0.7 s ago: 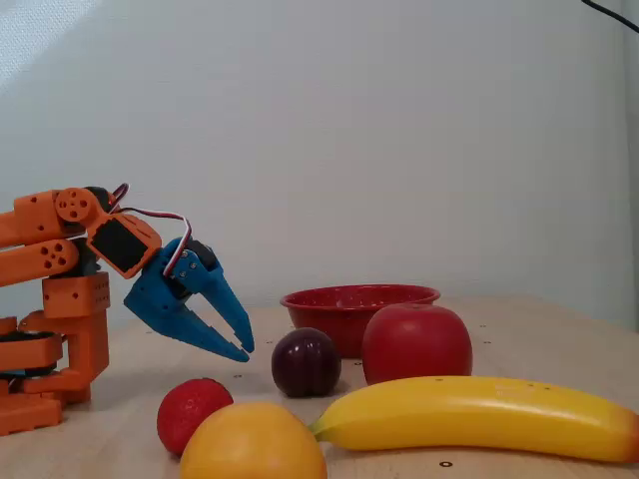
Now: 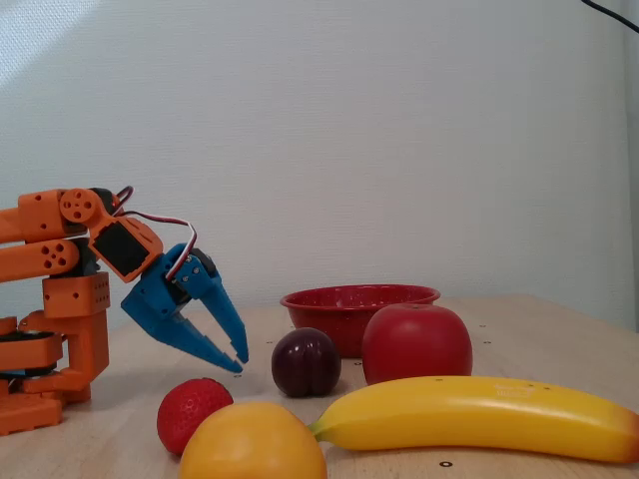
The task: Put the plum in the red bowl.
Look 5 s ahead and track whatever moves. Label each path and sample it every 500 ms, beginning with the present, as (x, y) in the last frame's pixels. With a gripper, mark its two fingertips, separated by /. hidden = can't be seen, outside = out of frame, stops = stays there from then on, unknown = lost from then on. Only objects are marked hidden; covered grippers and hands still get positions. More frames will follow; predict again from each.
dark purple plum: (306, 363) (306, 363) (306, 363) (306, 363) (306, 363) (306, 363) (306, 363) (306, 363) (302, 363) (299, 362) (324, 291)
blue robot gripper: (240, 371)/(246, 362) (227, 349)/(270, 327) (214, 326)/(295, 292) (215, 327)/(313, 295) (225, 343)/(327, 322) (236, 359)/(341, 346) (247, 372)/(353, 358) (254, 373)/(355, 358) (263, 372)/(345, 362) (261, 369)/(339, 362) (290, 303)/(361, 284)

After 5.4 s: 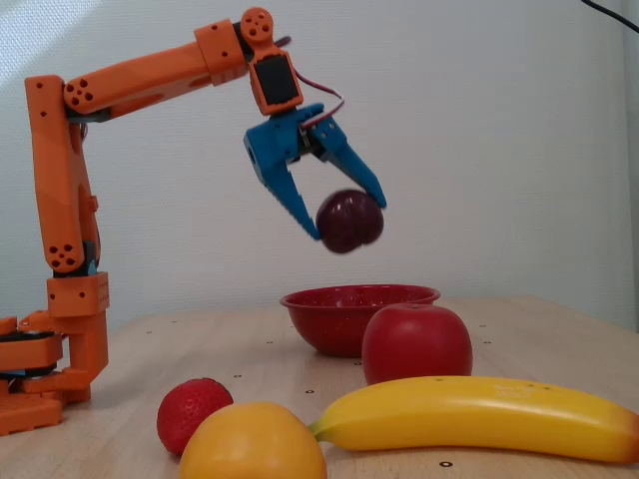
dark purple plum: (349, 221) (338, 189) (342, 277) (348, 285) (385, 312) (378, 315) (370, 313) (346, 314) stops
blue robot gripper: (318, 238)/(383, 207) (327, 212)/(357, 169) (326, 295)/(363, 263) (332, 301)/(370, 272) (332, 299)/(375, 265) (351, 237)/(377, 220) (315, 219)/(321, 212) (263, 250)/(269, 242) (247, 321)/(252, 313) (248, 336)/(253, 328) (249, 351)/(253, 343)

